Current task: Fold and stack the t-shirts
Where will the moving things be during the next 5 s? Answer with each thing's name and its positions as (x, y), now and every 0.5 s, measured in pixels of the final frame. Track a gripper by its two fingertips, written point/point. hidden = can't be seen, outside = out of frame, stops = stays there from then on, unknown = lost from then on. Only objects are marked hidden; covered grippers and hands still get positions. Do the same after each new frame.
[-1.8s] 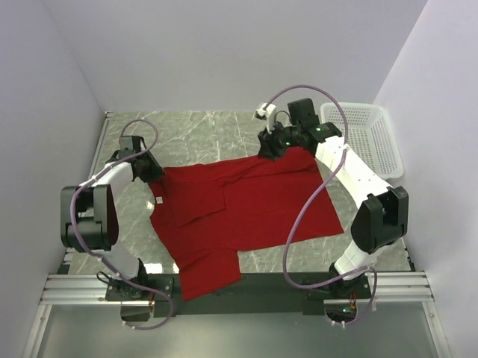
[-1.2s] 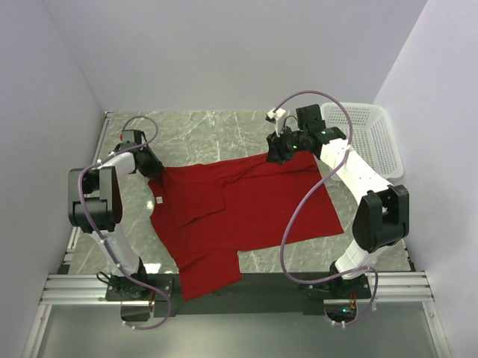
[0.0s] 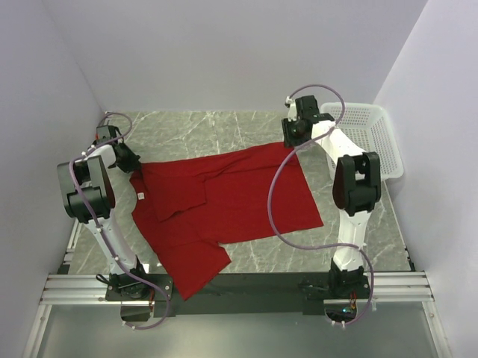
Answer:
robot's left gripper: (141, 166)/(141, 166) (141, 166)/(141, 166) (141, 166)/(141, 166) (141, 166)/(141, 166) (141, 164)/(141, 164) (142, 165)/(142, 165) (142, 165)/(142, 165) (141, 163)/(141, 163) (142, 160)/(142, 160) (127, 145)/(131, 140) (108, 161)/(123, 143)
robot's right gripper: (285, 146)/(292, 145) (293, 157)/(300, 156) (292, 159)/(299, 159) (295, 159)/(295, 159) (297, 157)/(304, 158) (291, 160)/(298, 161) (295, 162)/(295, 162) (300, 159)/(300, 159) (300, 160)/(303, 160) (295, 150)/(303, 148) (254, 220)/(250, 206)

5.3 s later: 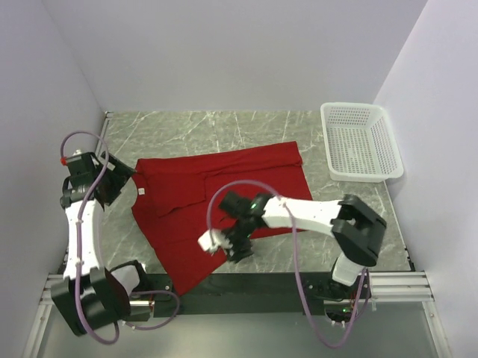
robot's left gripper: (120, 190)/(134, 171) (111, 191)/(127, 170) (108, 187)/(125, 166) (126, 165)/(149, 156) (169, 176)/(186, 191) (171, 196)/(183, 218) (167, 209)/(177, 229) (172, 213)/(172, 213) (171, 215)/(171, 215) (173, 219)/(173, 219) (173, 220)/(173, 220)
robot's right gripper: (234, 262)/(226, 249) (202, 280)/(195, 268) (195, 278)/(193, 274) (192, 240)/(192, 240) (187, 233)/(187, 233) (186, 223)/(186, 223) (187, 219)/(187, 219) (186, 219)/(186, 219) (202, 205)/(204, 195) (294, 234)/(293, 216) (314, 232)/(315, 216)

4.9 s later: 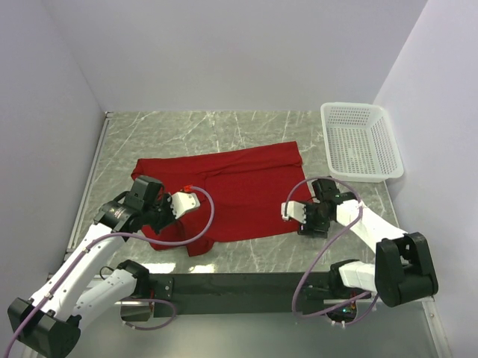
red t-shirt: (223, 196) (223, 196) (223, 196) (221, 191) (221, 186) (220, 183) stops
robot's left gripper: (173, 220)/(173, 220) (173, 220)/(173, 220) (173, 219)/(173, 219) (170, 197)/(170, 197) (167, 172)/(167, 172) (162, 156)/(162, 156) (159, 155)/(159, 155) (158, 153)/(158, 153) stops
robot's right gripper: (313, 234)/(313, 218) (317, 222)/(317, 219) (316, 215)/(316, 215) (313, 202)/(313, 202) (307, 184)/(307, 184) (305, 174)/(305, 174) (304, 174)/(304, 174) (304, 173)/(304, 173) (304, 171)/(304, 171) (304, 168)/(307, 166) (297, 165)/(300, 163)

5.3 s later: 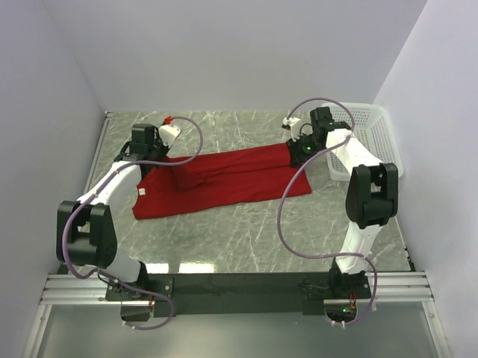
robot's left gripper: (157, 155)/(157, 155) (150, 141)/(161, 146) (104, 150)/(126, 140) (119, 182)/(140, 167) (119, 185)/(140, 169) (119, 186)/(140, 170) (120, 186)/(140, 169) (127, 189)/(145, 172) (138, 201)/(152, 184) (134, 180)/(145, 172) (138, 171)/(141, 169)
robot's right gripper: (291, 167)/(294, 164) (268, 180)/(270, 177) (209, 181)/(213, 172) (184, 187)/(188, 177) (187, 188)/(190, 178) (188, 180)/(188, 180) (203, 166)/(203, 166) (207, 164)/(215, 160) (247, 161)/(253, 152) (256, 172)/(261, 164) (258, 172)/(263, 164)

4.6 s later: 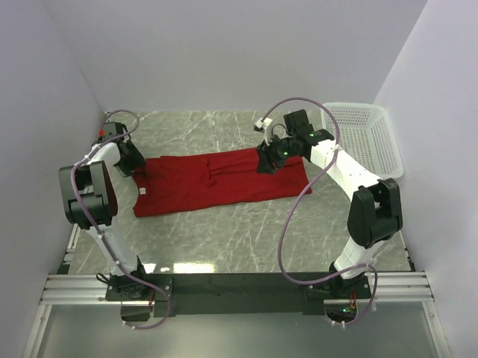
red t-shirt: (221, 180) (219, 178) (209, 170) (205, 168) (205, 168) (207, 172) (218, 192) (222, 196) (215, 190) (209, 187) (208, 187)
robot's left gripper: (134, 174)/(144, 166) (139, 168)/(139, 168) (137, 144)/(137, 144) (130, 135)/(141, 125) (93, 126)/(114, 109) (116, 166)/(134, 149) (148, 205)/(157, 186) (151, 189)/(155, 178) (147, 166)/(149, 164) (133, 149)/(143, 138) (150, 135)/(168, 135)
robot's right gripper: (256, 171)/(262, 163) (259, 171)/(264, 163) (266, 169)/(271, 161) (272, 204)/(272, 193) (266, 204)/(266, 196) (266, 209)/(266, 209) (264, 257)/(261, 248) (263, 196)/(266, 186) (264, 195)/(268, 186) (257, 186)/(261, 179) (284, 205)/(279, 193)

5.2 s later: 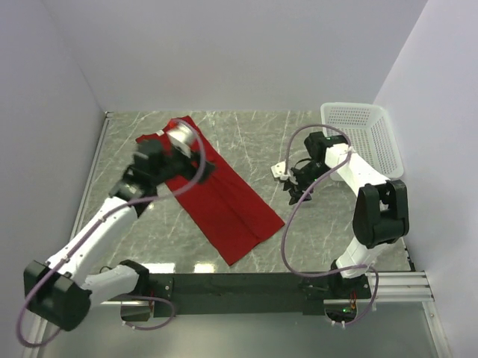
red t-shirt: (208, 187) (208, 187) (208, 187) (208, 187) (208, 187) (208, 187) (208, 188) (208, 189) (208, 189) (207, 187) (201, 180)
robot's left gripper: (200, 155)/(215, 165) (239, 246)/(251, 259) (237, 250)/(248, 258) (234, 249)/(246, 258) (230, 250)/(244, 260) (228, 256)/(240, 265) (233, 257)/(233, 257) (232, 259)/(232, 259) (233, 260)/(233, 260) (235, 252)/(235, 252) (225, 224)/(225, 224)
robot's right gripper: (289, 204)/(284, 191) (298, 213)/(293, 199) (298, 221)/(293, 208) (292, 233)/(285, 221) (291, 229)/(284, 217) (290, 228)/(283, 216) (292, 230)/(285, 218) (285, 231)/(277, 220) (277, 228)/(275, 224) (273, 223)/(273, 223) (256, 196)/(256, 196)

